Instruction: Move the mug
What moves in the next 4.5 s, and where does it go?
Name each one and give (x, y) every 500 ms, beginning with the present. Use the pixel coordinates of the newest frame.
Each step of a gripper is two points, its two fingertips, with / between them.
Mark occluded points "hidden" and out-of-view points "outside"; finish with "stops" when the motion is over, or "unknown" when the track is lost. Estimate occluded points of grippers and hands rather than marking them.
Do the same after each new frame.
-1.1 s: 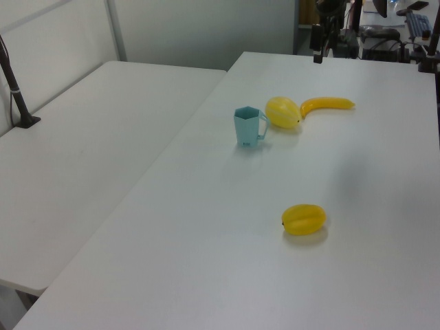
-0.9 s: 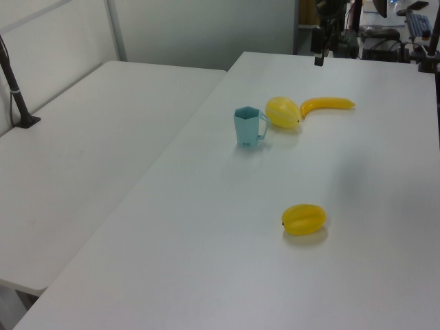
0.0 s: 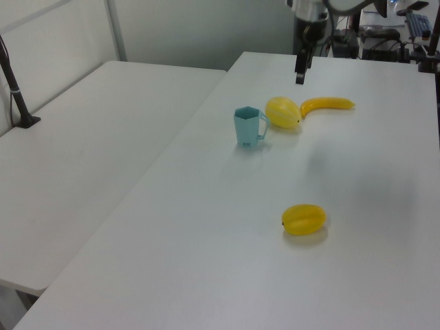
light blue hexagonal mug: (249, 126) (249, 126) (249, 126) (248, 126) (248, 125) (268, 116) (298, 122) (309, 132) (308, 138) (308, 139)
gripper: (306, 69)/(299, 83) (283, 102)/(277, 118) (273, 119)/(268, 134) (268, 127)/(266, 134) (266, 127)/(264, 131) (279, 116)/(278, 120) (330, 126)/(328, 131) (327, 138)/(326, 143) (333, 132)/(328, 146) (341, 72)/(332, 89)

